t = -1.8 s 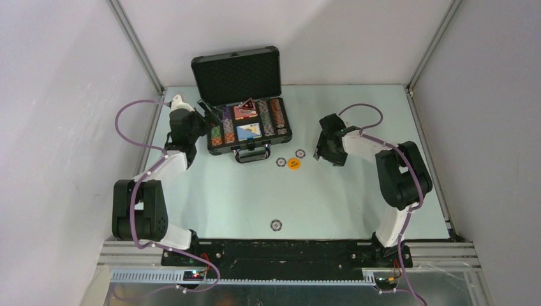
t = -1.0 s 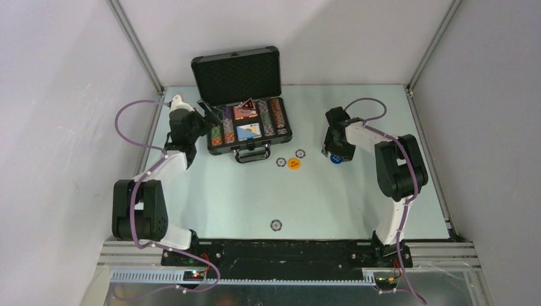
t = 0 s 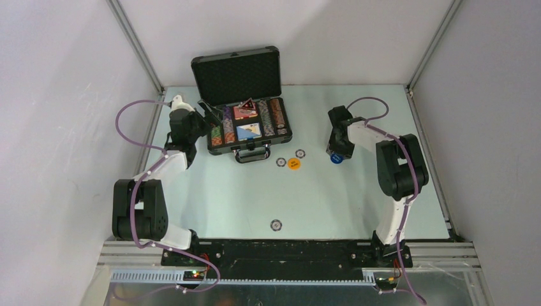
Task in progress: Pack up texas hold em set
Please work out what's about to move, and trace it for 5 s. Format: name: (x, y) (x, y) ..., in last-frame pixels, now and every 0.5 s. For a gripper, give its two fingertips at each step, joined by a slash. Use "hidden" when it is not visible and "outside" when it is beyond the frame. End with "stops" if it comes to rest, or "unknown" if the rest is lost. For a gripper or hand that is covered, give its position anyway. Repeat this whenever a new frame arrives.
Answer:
blue small blind button: (336, 157) (327, 157) (314, 156) (314, 156) (314, 157) (314, 158) (314, 159) (315, 160) (315, 160) (314, 160) hidden
robot's right gripper: (333, 155)/(344, 158) (323, 155)/(332, 156) (301, 137)/(315, 139) (307, 149)/(323, 151) (309, 153)/(324, 154) (311, 152)/(321, 153) (309, 153)/(325, 154) (309, 158)/(324, 159) (309, 158)/(322, 159) (309, 158)/(320, 159) (307, 155)/(317, 155)

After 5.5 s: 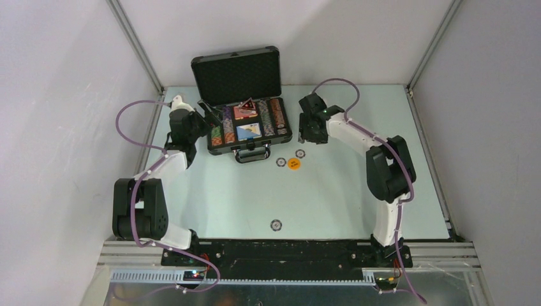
orange big blind button: (293, 164) (293, 164) (293, 164) (292, 164) (292, 166) (294, 167) (296, 166) (297, 166) (290, 163) (268, 168) (268, 168)
robot's right gripper: (303, 141)/(317, 142) (291, 153)/(308, 153) (287, 160)/(303, 159) (287, 162)/(300, 161) (287, 162)/(298, 161) (289, 166)/(303, 165) (290, 167)/(304, 166) (293, 165)/(303, 164) (291, 162)/(301, 161) (284, 150)/(296, 149) (275, 154)/(290, 152)

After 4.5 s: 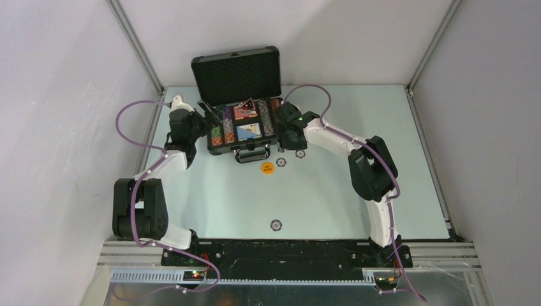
robot's right gripper: (283, 151)/(296, 149) (274, 154)/(289, 153) (274, 157)/(286, 156) (275, 160)/(286, 158) (276, 162)/(287, 160) (278, 163)/(288, 161) (279, 163)/(288, 160) (279, 162)/(287, 160) (278, 155)/(286, 153) (269, 155)/(285, 152) (260, 165)/(275, 161)

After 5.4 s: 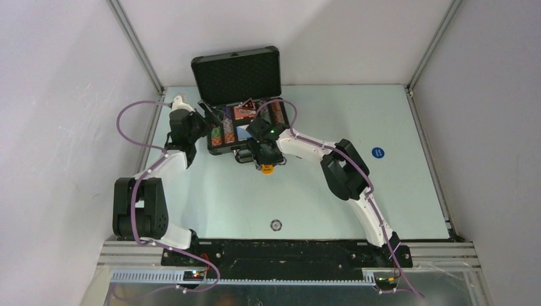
robot's right gripper: (260, 169)/(273, 165) (263, 171)/(274, 167) (262, 169)/(274, 164) (262, 166)/(272, 163) (263, 163)/(272, 160) (258, 160)/(273, 155) (253, 170)/(268, 164) (253, 170)/(264, 166) (256, 169)/(265, 165) (254, 160)/(266, 155) (251, 163)/(265, 158)

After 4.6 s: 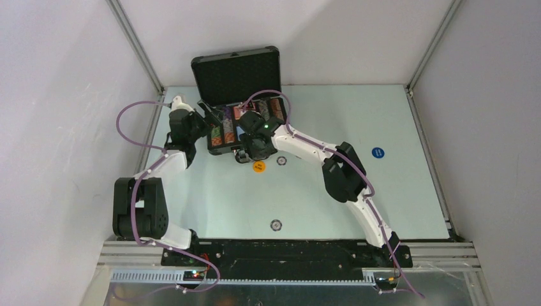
orange big blind button: (259, 167) (259, 167) (261, 169) (264, 172) (266, 173) (269, 174) (270, 175) (271, 175) (268, 169) (268, 180) (269, 191)
robot's right gripper: (253, 160)/(267, 155) (251, 165)/(266, 161) (255, 166)/(264, 162) (262, 170)/(271, 167) (263, 174)/(276, 169) (265, 175)/(276, 171) (265, 176)/(276, 173) (267, 177)/(277, 173) (262, 164)/(273, 160) (257, 124)/(268, 122) (260, 145)/(276, 140)

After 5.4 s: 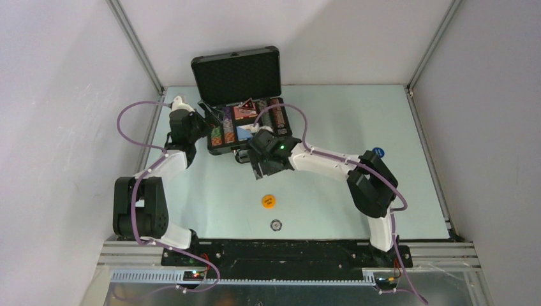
orange big blind button: (269, 201) (269, 202) (270, 203) (270, 203) (269, 203) (269, 203) (269, 202) (260, 200) (244, 202) stops
robot's left gripper: (207, 124)/(222, 113) (207, 124)/(222, 113) (207, 124)/(222, 112) (207, 124)/(222, 113) (208, 124)/(223, 113) (208, 124)/(223, 113) (208, 124)/(223, 113) (208, 124)/(223, 113) (204, 124)/(219, 112) (197, 124)/(211, 112) (194, 124)/(208, 112)
robot's right gripper: (259, 175)/(276, 169) (257, 199)/(274, 192) (264, 204)/(278, 198) (262, 202)/(275, 197) (261, 203)/(275, 197) (262, 204)/(274, 198) (263, 203)/(274, 198) (259, 187)/(269, 182) (252, 173)/(268, 167) (242, 197)/(259, 189) (234, 201)/(252, 190)

